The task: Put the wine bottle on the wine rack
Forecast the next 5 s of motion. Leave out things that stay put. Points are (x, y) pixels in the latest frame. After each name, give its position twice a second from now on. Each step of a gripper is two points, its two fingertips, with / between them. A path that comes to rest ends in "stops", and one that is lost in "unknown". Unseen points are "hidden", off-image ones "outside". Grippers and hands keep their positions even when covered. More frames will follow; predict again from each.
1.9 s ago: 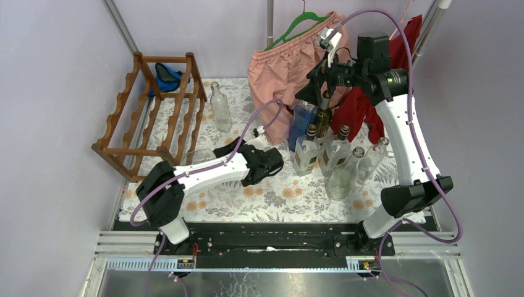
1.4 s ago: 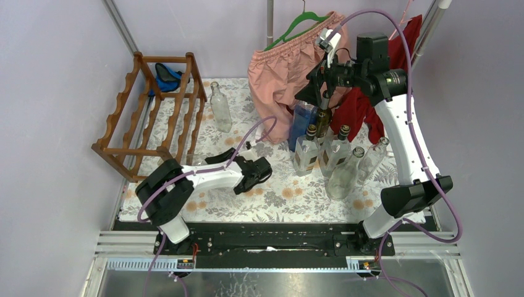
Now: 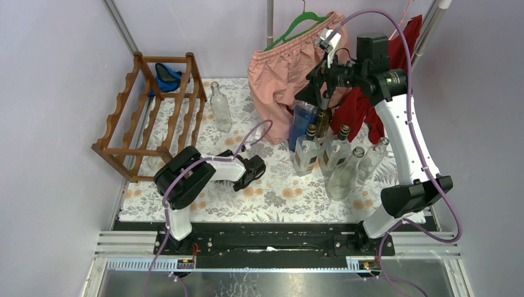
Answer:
robot's left gripper: (201, 162)/(204, 167) (201, 162)/(204, 167) (205, 163)/(215, 173) (215, 155)/(228, 164) (235, 133)/(254, 141) (191, 84)/(217, 88) (171, 84)/(197, 89) (162, 89)/(190, 94) (172, 86)/(201, 91) stops
robot's right gripper: (296, 96)/(306, 78) (296, 96)/(306, 77) (296, 96)/(306, 77) (296, 96)/(305, 78) (305, 79)/(319, 55) (263, 119)/(270, 94) (214, 168)/(221, 151) (200, 166)/(214, 152) (196, 176)/(209, 165) (191, 173)/(199, 167) (194, 172)/(198, 170)

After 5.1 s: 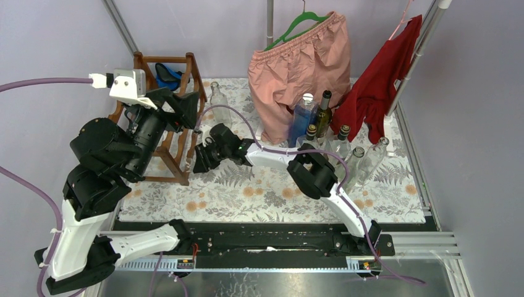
clear glass bottle: (165, 163) (165, 163) (162, 163) (157, 163) stops
robot's left gripper: (173, 88)/(202, 91) (184, 86)/(212, 90) (184, 83)/(213, 88) (184, 83)/(213, 88) (185, 84)/(214, 89) (185, 83)/(214, 89) (183, 85)/(212, 90) (181, 87)/(209, 92) stops
robot's right gripper: (195, 171)/(199, 168) (196, 168)/(199, 165) (192, 169)/(195, 167) (186, 171)/(188, 169) (182, 172)/(185, 170) (180, 172)/(188, 167) (183, 173)/(194, 164) (191, 177)/(201, 166) (199, 171)/(201, 170) (195, 166)/(196, 165) (194, 166)/(195, 165)

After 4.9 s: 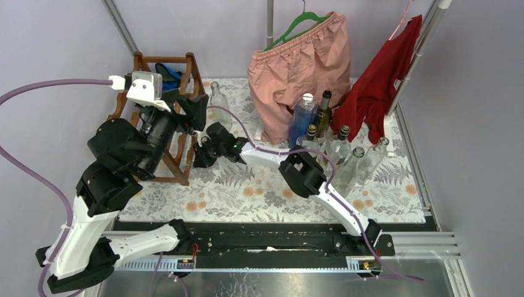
clear glass bottle: (220, 108) (220, 108) (220, 108) (220, 108) (220, 108) (220, 108) (220, 109) (220, 111) hidden (215, 127) (211, 130)
robot's left gripper: (183, 90)/(211, 95) (185, 90)/(213, 95) (198, 83)/(224, 83) (184, 67)/(205, 59) (201, 80)/(218, 73) (202, 88)/(218, 85) (209, 90)/(223, 89) (213, 91)/(221, 91) (225, 101)/(233, 104) (218, 117)/(226, 122) (215, 122)/(222, 126)
robot's right gripper: (194, 166)/(195, 165) (206, 175)/(208, 171) (220, 181)/(215, 165) (242, 183)/(233, 163) (271, 122)/(274, 98) (274, 120)/(279, 98) (273, 123)/(278, 102) (272, 126)/(277, 106) (284, 111)/(291, 91) (287, 104)/(296, 86) (288, 103)/(296, 85)

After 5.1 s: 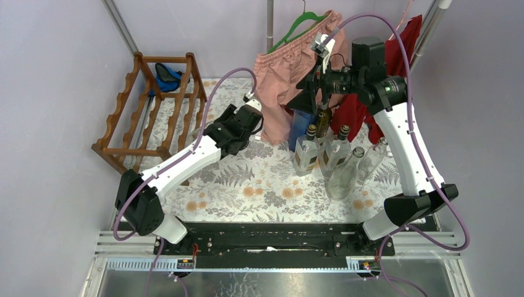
clear glass bottle: (210, 130) (204, 136) (189, 140) (173, 142) (169, 142) hidden (168, 142) stops
robot's left gripper: (215, 122)/(222, 126) (215, 127)/(221, 132) (208, 133)/(213, 137) (209, 141)/(219, 150) (222, 128)/(241, 138) (207, 112)/(233, 116) (162, 83)/(189, 87) (152, 78)/(183, 84) (154, 62)/(187, 61) (147, 65)/(179, 62) (153, 65)/(185, 61)
robot's right gripper: (288, 104)/(296, 86) (287, 105)/(296, 87) (287, 105)/(296, 88) (287, 105)/(296, 88) (289, 102)/(298, 82) (292, 91)/(301, 67) (257, 128)/(259, 103) (230, 154)/(229, 133) (215, 153)/(217, 135) (205, 149)/(208, 133) (200, 149)/(202, 137)

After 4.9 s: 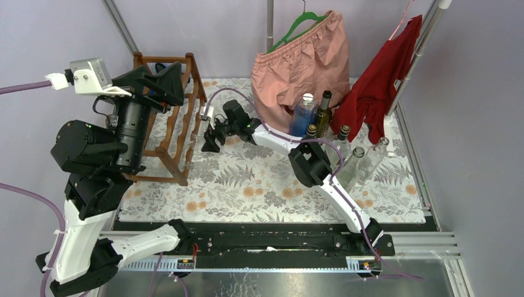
robot's left gripper: (152, 65)/(183, 61) (158, 64)/(190, 60) (160, 62)/(192, 59) (166, 61)/(198, 58) (170, 58)/(202, 55) (177, 56)/(209, 53) (184, 50)/(217, 48) (192, 51)/(226, 49) (197, 50)/(230, 49) (198, 48)/(232, 47) (201, 45)/(234, 45)

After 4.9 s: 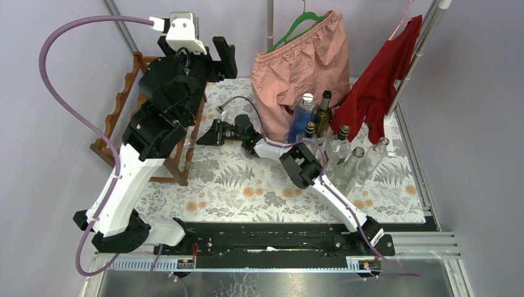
robot's left gripper: (200, 45)/(233, 45) (203, 45)/(236, 46) (204, 45)/(237, 46) (202, 45)/(234, 46) (202, 46)/(235, 47) (203, 47)/(236, 48) (206, 50)/(237, 51) (208, 50)/(239, 52) (209, 50)/(240, 52) stops

